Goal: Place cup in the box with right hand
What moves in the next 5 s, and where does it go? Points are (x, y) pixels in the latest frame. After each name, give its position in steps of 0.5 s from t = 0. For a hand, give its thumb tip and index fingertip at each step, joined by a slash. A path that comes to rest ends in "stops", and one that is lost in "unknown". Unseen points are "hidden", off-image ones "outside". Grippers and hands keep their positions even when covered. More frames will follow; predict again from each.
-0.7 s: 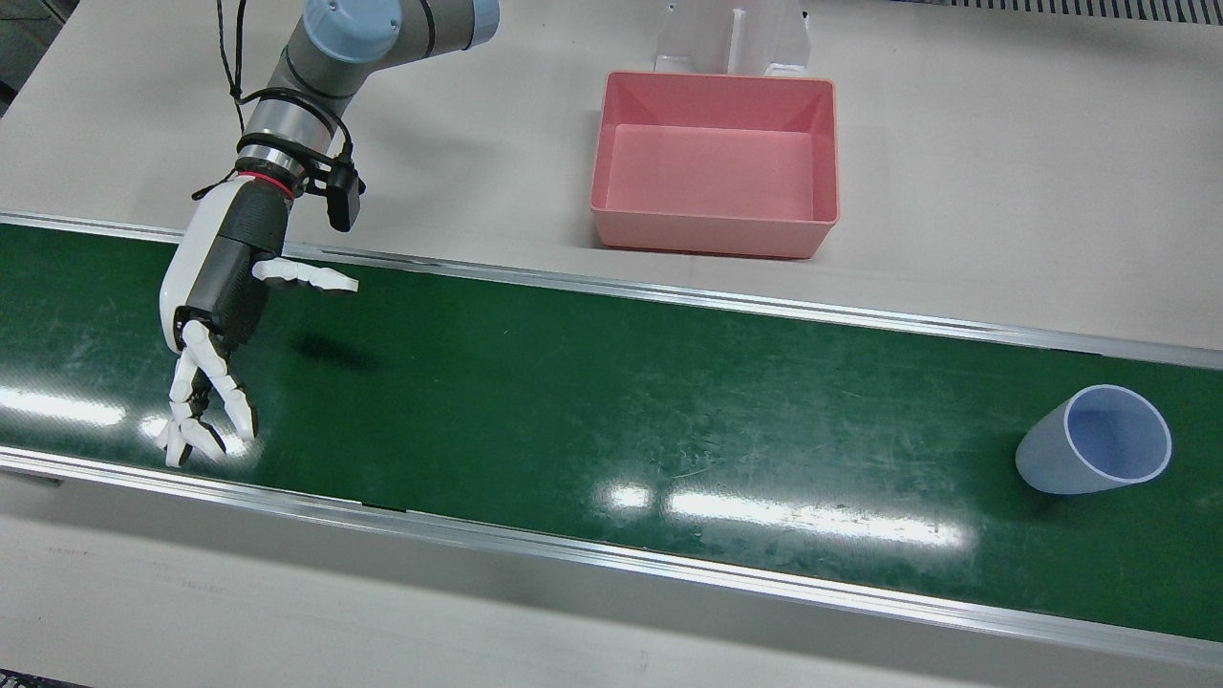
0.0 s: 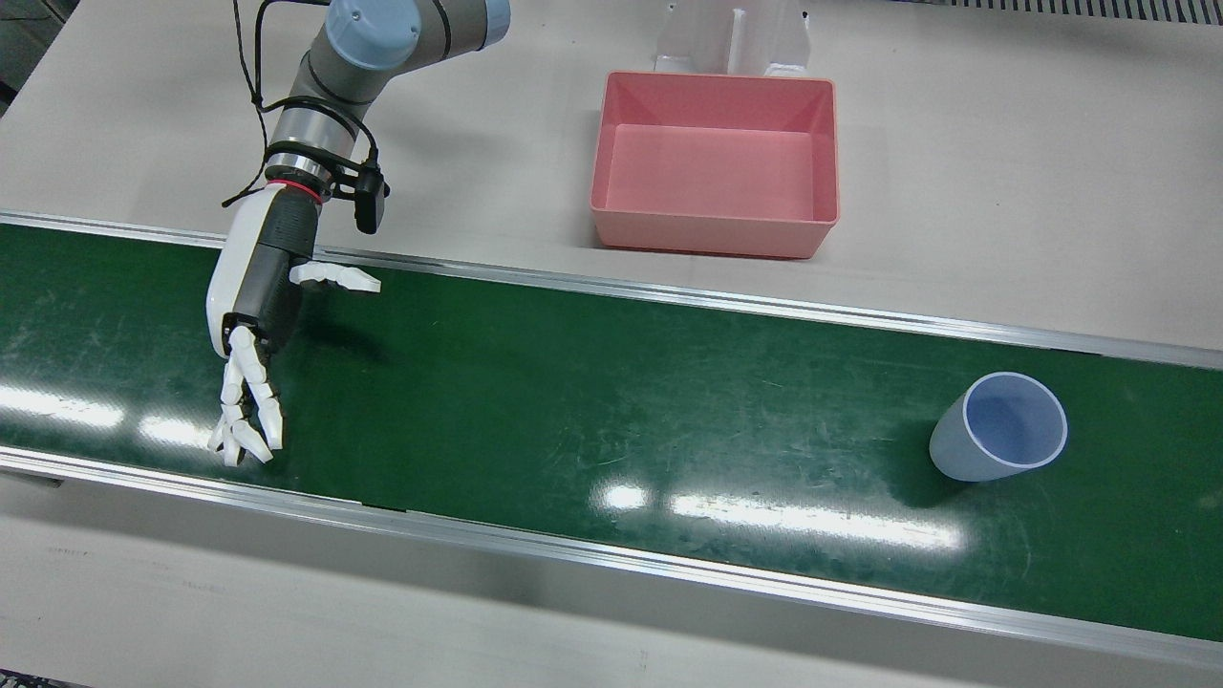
blue plastic cup: (999, 428) (905, 415) (810, 401) (716, 388) (644, 379) (573, 370) (506, 361) (440, 353) (390, 335) (456, 245) (521, 156)
white five-fingered robot hand: (378, 287)/(277, 447) (394, 294)/(290, 445) (410, 302)/(302, 443) (426, 310)/(315, 442) (446, 305)/(342, 436) (465, 300)/(370, 430) (464, 304)/(372, 429) (453, 313)/(362, 429) (451, 309)/(364, 419) (510, 217)/(450, 332) (569, 124)/(536, 244)

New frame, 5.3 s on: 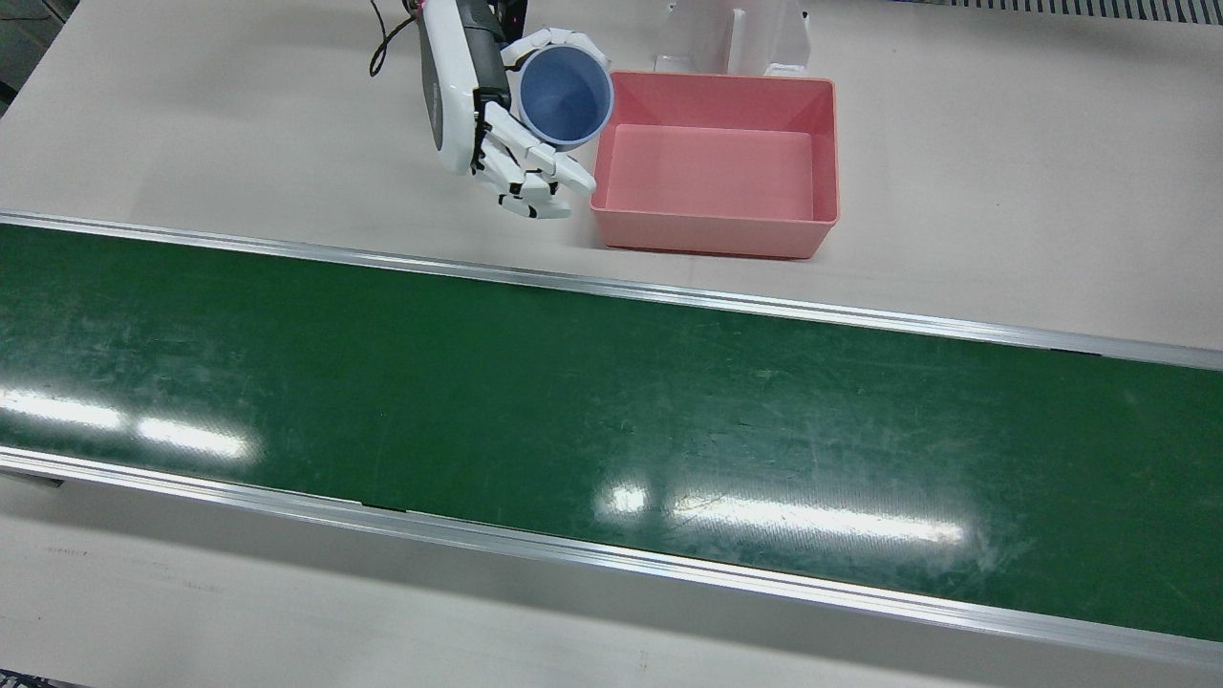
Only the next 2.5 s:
blue plastic cup: (564, 97) (675, 126) stops
white five-fingered robot hand: (608, 63)/(592, 187) (676, 25)/(673, 165) (563, 21)/(548, 193) (450, 18)/(424, 221) (213, 83)/(202, 274) (38, 138)/(42, 313)

